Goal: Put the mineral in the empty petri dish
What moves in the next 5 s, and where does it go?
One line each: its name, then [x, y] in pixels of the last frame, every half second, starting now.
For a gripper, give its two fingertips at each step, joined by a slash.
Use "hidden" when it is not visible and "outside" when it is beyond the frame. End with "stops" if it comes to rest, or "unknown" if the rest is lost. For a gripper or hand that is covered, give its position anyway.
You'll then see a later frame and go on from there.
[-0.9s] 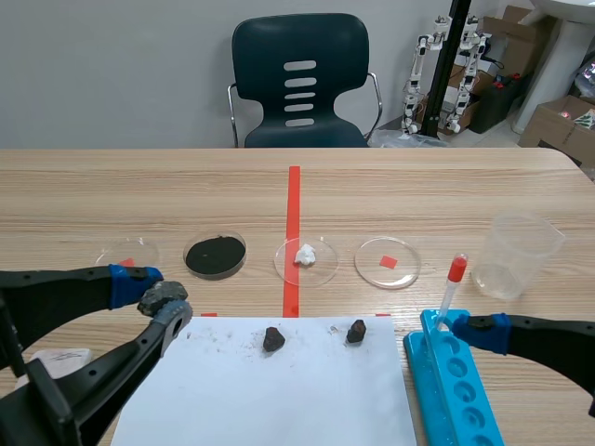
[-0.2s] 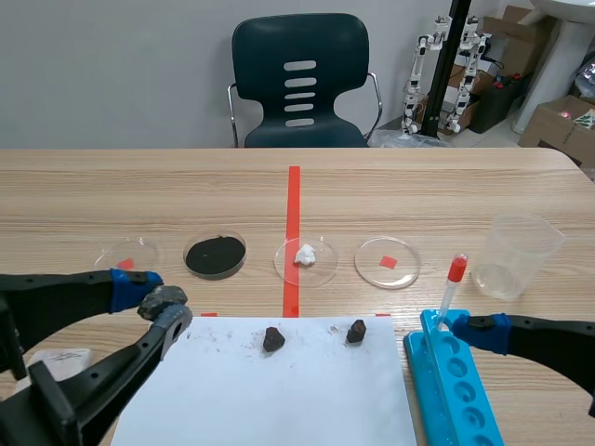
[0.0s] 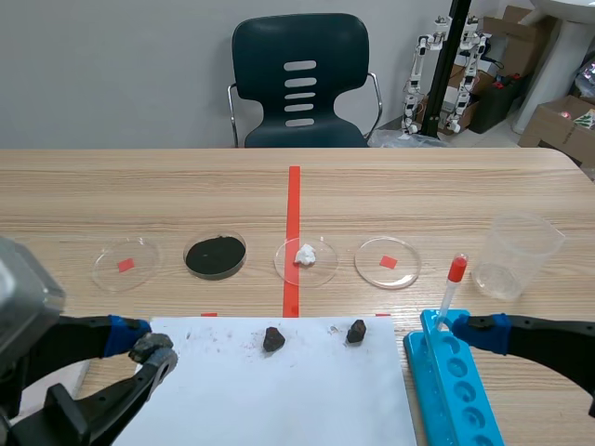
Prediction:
gray mineral rock: [151, 348] [123, 271] [126, 240] hidden hidden hidden hidden hidden [130, 259] stops
robot's left gripper: [141, 333]/[156, 347] [106, 263]/[120, 264] [112, 235]/[124, 234] [105, 238]/[117, 237] [110, 242]/[121, 241] [113, 250]/[125, 249] [116, 251]/[127, 250] [110, 253]/[134, 251] [82, 253]/[142, 250] [79, 227]/[148, 228] [79, 226]/[147, 227]

